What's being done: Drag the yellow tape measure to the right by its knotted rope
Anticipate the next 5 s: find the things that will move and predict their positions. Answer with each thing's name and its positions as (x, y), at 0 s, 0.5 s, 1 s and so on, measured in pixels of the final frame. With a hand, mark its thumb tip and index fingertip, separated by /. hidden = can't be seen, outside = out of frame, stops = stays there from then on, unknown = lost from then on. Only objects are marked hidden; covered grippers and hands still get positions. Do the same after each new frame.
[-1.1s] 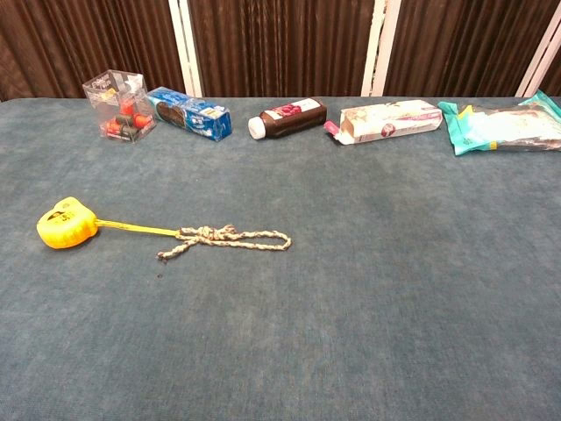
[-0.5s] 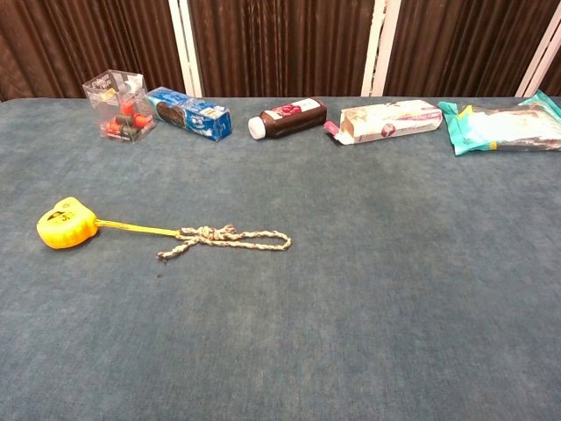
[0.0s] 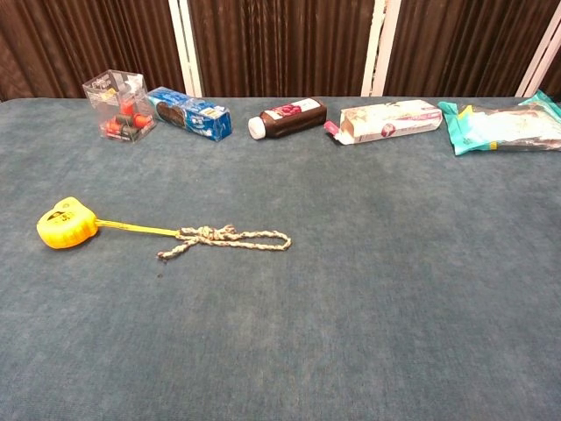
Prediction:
yellow tape measure: (67, 223) (67, 223) (67, 223) (67, 223) (67, 223) (67, 223) (67, 223) (67, 223) (67, 223) (80, 226) (141, 236)
knotted beige rope: (223, 239) (223, 239) (223, 239) (223, 239) (223, 239) (223, 239) (223, 240) (222, 240) (221, 239) (240, 226) (303, 202)
five-fingered robot hand: outside (405, 201)/(354, 134) (321, 215)/(284, 174) (303, 240)/(270, 206) (299, 266)/(265, 226) (291, 259)/(276, 240) (287, 254)/(278, 242) (282, 253)/(281, 246) (281, 247)/(282, 244) (306, 224)/(305, 220) (369, 186)/(367, 182)

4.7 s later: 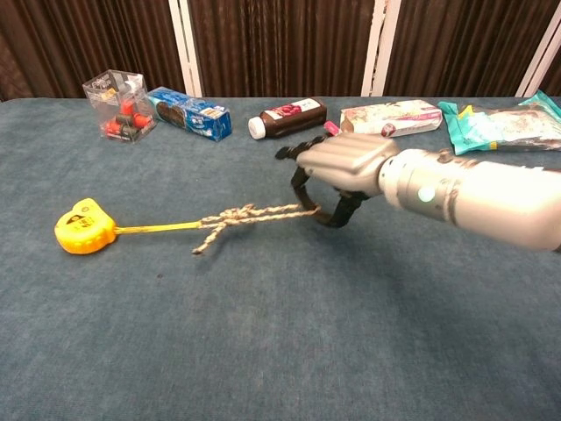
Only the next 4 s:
yellow tape measure: (85, 228) (169, 241) (251, 250) (325, 248) (376, 244) (395, 242) stops
knotted beige rope: (248, 220) (331, 192) (407, 166) (464, 146) (511, 140) (523, 145) (508, 199) stops
five-fingered robot hand: (316, 215)/(314, 211) (396, 172)/(393, 168) (468, 132)/(466, 128) (510, 108)/(508, 103) outside outside outside outside outside

